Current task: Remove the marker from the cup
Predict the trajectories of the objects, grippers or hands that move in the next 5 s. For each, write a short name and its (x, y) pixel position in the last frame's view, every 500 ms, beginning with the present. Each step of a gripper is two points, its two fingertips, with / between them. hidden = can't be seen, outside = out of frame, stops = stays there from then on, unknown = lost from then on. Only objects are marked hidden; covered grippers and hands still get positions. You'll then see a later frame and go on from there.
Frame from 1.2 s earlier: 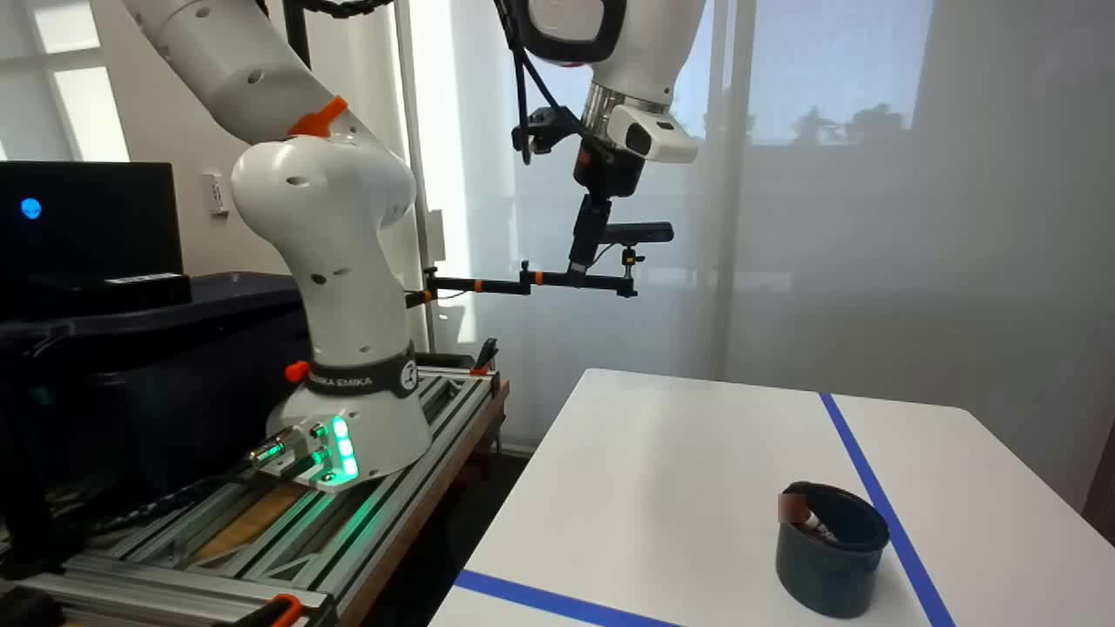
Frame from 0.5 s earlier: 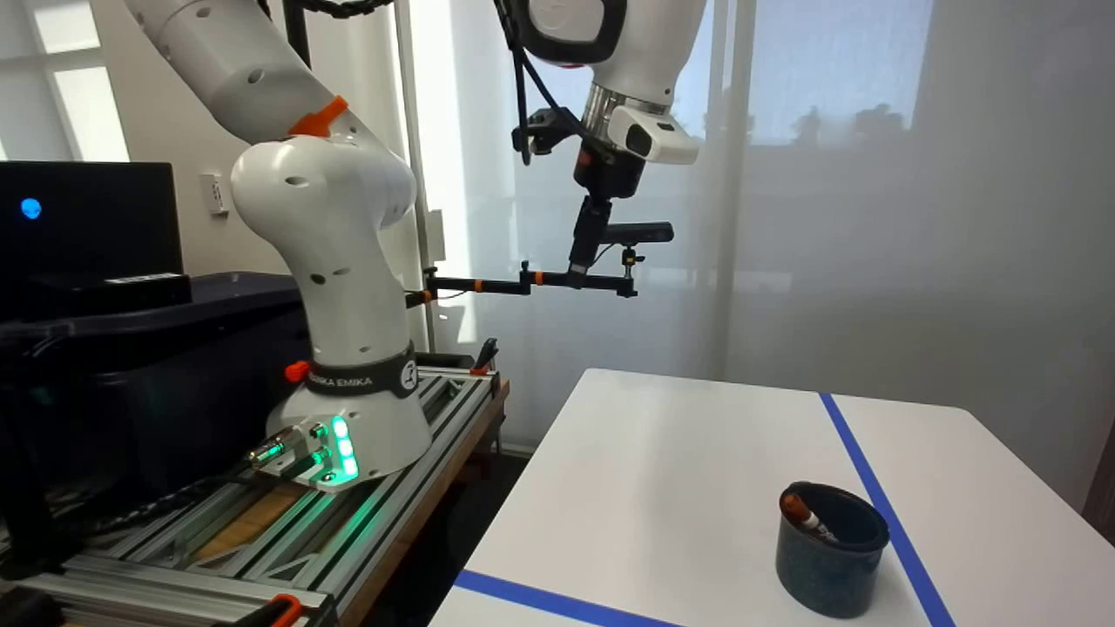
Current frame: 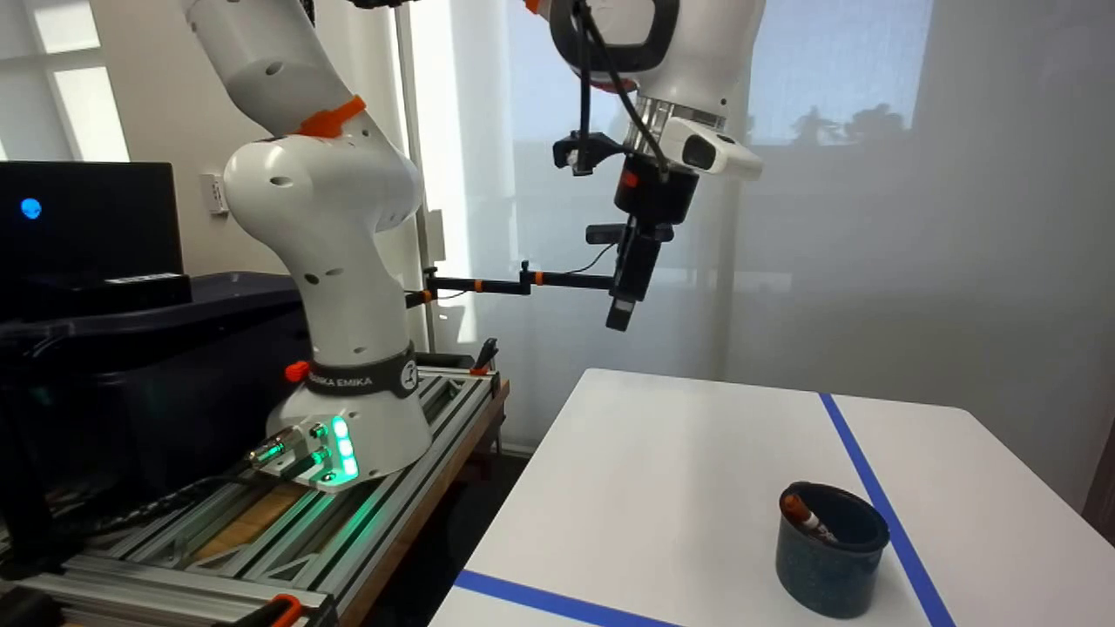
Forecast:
gripper: (615, 328)/(615, 299) (697, 390)/(680, 354) (785, 455)/(747, 412) (824, 487)/(779, 439) (825, 488)/(779, 439) (847, 498)/(797, 448) (854, 507)/(805, 458) (846, 522)/(815, 489) (857, 535)/(828, 503) (851, 530)/(828, 504) (839, 536)/(818, 510)

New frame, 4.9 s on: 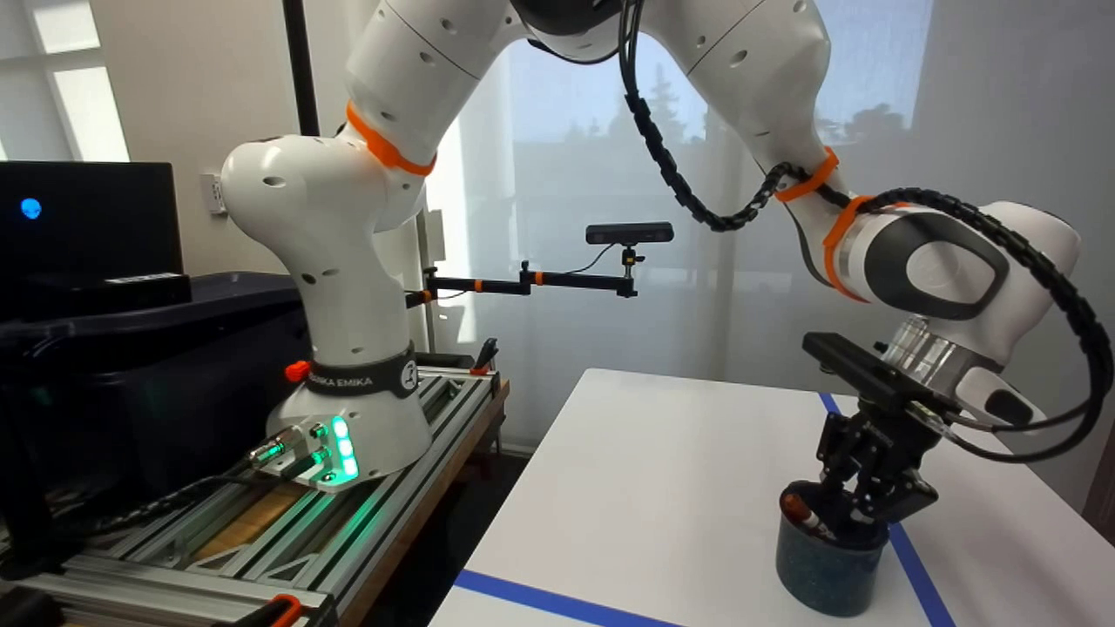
brown-capped marker: (817, 531) (817, 530) (818, 528) (824, 496) (831, 442) (828, 429) (822, 451) (817, 474) (816, 479) (814, 484) (824, 493)
gripper: (841, 534)/(820, 509) (830, 538)/(812, 513) (825, 538)/(816, 525) (825, 503)/(816, 491) (836, 449)/(825, 439) (836, 435)/(823, 428) (835, 445)/(823, 439) (822, 477)/(810, 470) (827, 489)/(811, 480) (845, 488)/(795, 460) (847, 446)/(793, 412)

